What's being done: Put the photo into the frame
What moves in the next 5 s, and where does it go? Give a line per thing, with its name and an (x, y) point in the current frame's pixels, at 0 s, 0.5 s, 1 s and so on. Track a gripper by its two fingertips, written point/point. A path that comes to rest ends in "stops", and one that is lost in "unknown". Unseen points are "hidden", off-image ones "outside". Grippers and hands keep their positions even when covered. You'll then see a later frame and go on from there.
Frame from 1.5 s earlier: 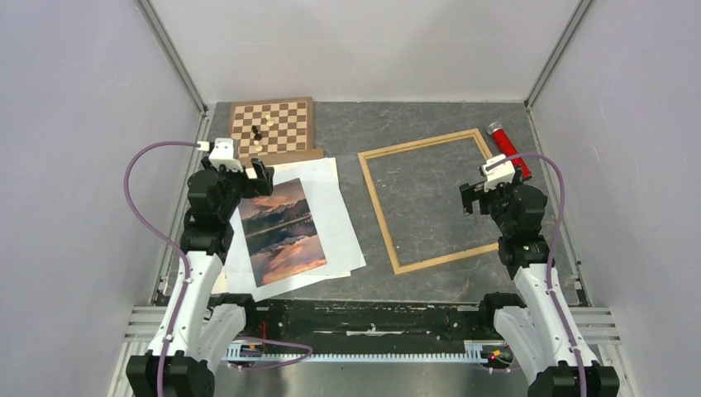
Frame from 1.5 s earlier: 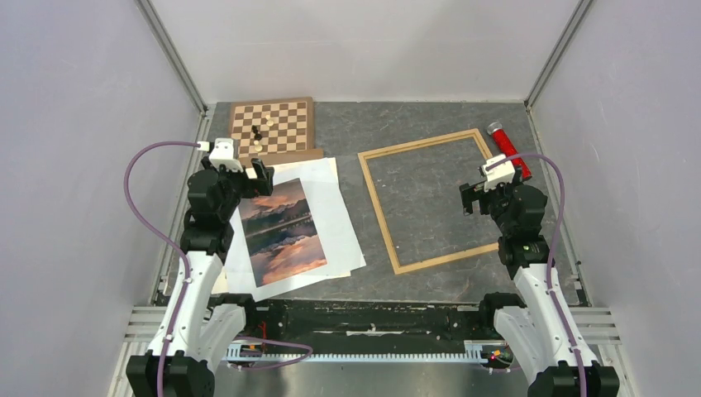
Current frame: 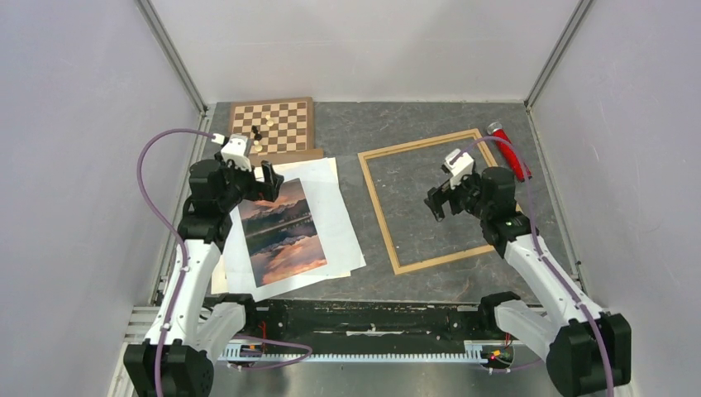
robot's right gripper: (424, 199)/(449, 178) (370, 214)/(389, 192) (350, 219)/(368, 209) (347, 216)/(365, 211) (346, 215)/(366, 212) (340, 211)/(359, 208) (341, 207)/(358, 205) (341, 196)/(356, 195) (347, 192)/(353, 191) (356, 189)/(358, 189) (349, 184)/(358, 183)

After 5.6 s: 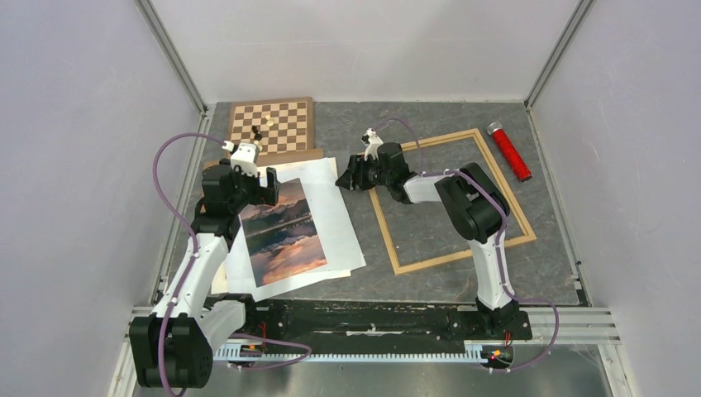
clear plastic sheet: (295, 216) (295, 216) (300, 214) (315, 212) (333, 210) (352, 208) (382, 204) (416, 201) (437, 202) (441, 202) (444, 203)
robot's left gripper: (250, 177)/(278, 183) (250, 176)/(278, 182) (250, 175)/(279, 181) (250, 174)/(278, 180) (251, 172)/(279, 179) (255, 170)/(283, 177) (264, 170)/(290, 178) (274, 170)/(299, 180) (294, 166)/(318, 179) (317, 164)/(340, 178) (334, 158)/(359, 164)
robot's right gripper: (338, 182)/(351, 180) (340, 186)/(345, 186) (349, 183)/(349, 183) (352, 175)/(352, 175) (363, 160)/(363, 160) (392, 164)/(393, 164) (427, 174)/(428, 174) (461, 155)/(461, 155) (485, 163)/(485, 163) (489, 163)/(490, 163) (495, 168)/(495, 168)

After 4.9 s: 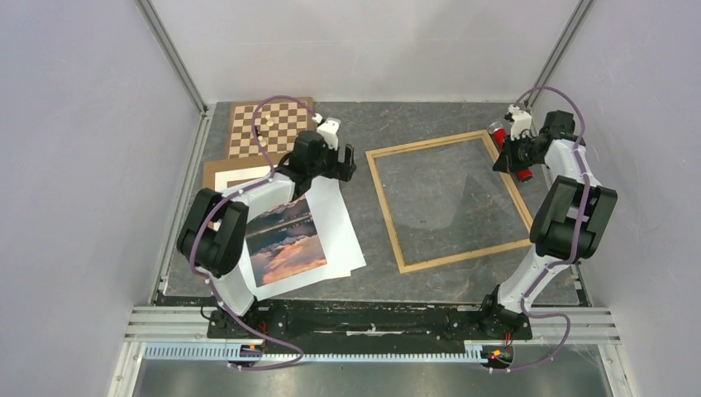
clear plastic sheet: (444, 203) (446, 205) (446, 206) (445, 207) (444, 207) (443, 206) (442, 205) (442, 198) (438, 191) (431, 188) (423, 186)
robot's left gripper: (331, 159)/(355, 167) (350, 165)/(373, 166) (352, 170)/(375, 169) (352, 175)/(375, 174) (350, 167)/(368, 170) (357, 173)/(372, 179) (361, 178)/(373, 185) (365, 178)/(377, 185) (362, 158)/(374, 172) (376, 80)/(385, 110) (388, 97)/(392, 127)
robot's right gripper: (495, 167)/(495, 167) (497, 172)/(497, 172) (496, 178)/(496, 178) (494, 176)/(494, 176) (495, 167)/(495, 167) (495, 161)/(495, 161) (495, 158)/(495, 158) (502, 140)/(502, 139) (489, 131)/(489, 131) (481, 127)/(482, 126) (467, 130)/(467, 130)

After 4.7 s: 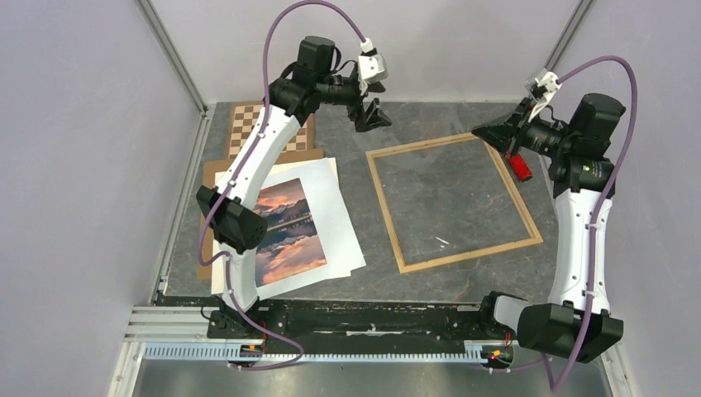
clear plastic sheet: (427, 186) (419, 186) (416, 187) (415, 188) (414, 187) (409, 181) (398, 177) (380, 167) (368, 169) (360, 166) (354, 149)
robot's left gripper: (385, 91)/(391, 121) (389, 105)/(390, 135) (390, 123)/(388, 147) (390, 133)/(389, 144) (390, 141)/(390, 141) (384, 136)/(384, 136) (364, 131)/(364, 131) (348, 128)/(348, 128) (333, 126)/(333, 126) (332, 130)/(332, 130) (332, 114)/(332, 114)
robot's right gripper: (474, 128)/(474, 128) (464, 132)/(464, 132) (458, 135)/(458, 134) (458, 137)/(458, 137) (459, 137)/(459, 136) (457, 142)/(480, 117) (467, 132)/(498, 115) (472, 155)/(502, 149) (482, 177)/(511, 175) (489, 187)/(518, 185) (498, 186)/(525, 184)

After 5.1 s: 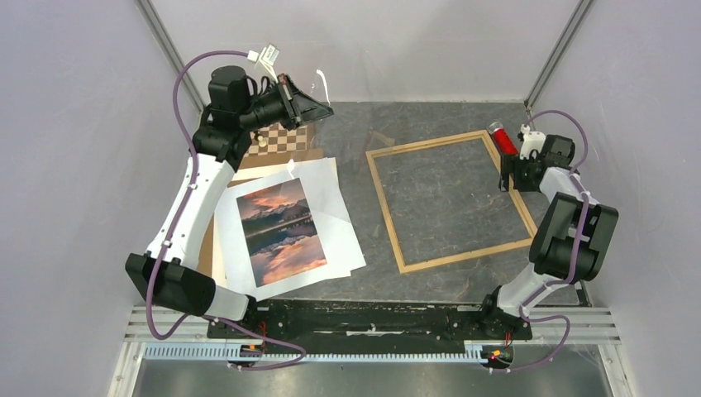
wooden picture frame: (448, 198) (445, 198) (433, 204) (420, 204) stops
clear plastic sheet: (352, 143) (353, 134) (357, 132) (367, 137) (394, 139) (422, 142) (434, 161) (427, 186) (421, 197) (419, 201) (418, 204)
robot's left gripper: (332, 111)/(332, 111) (334, 99)/(334, 99) (337, 104)/(337, 104) (346, 114)/(346, 114) (379, 113)/(379, 113) (416, 108)/(416, 108) (430, 138)/(430, 138) (412, 170)/(412, 170) (397, 176)/(397, 176) (386, 189)/(386, 189) (381, 189)/(381, 189)
robot's right gripper: (501, 185)/(527, 184) (507, 193)/(516, 192) (501, 204)/(504, 204) (484, 208)/(494, 210) (495, 201)/(515, 205) (521, 194)/(543, 201) (522, 197)/(544, 205) (518, 202)/(539, 209) (502, 211)/(522, 216) (491, 212)/(511, 215) (489, 209)/(507, 212)

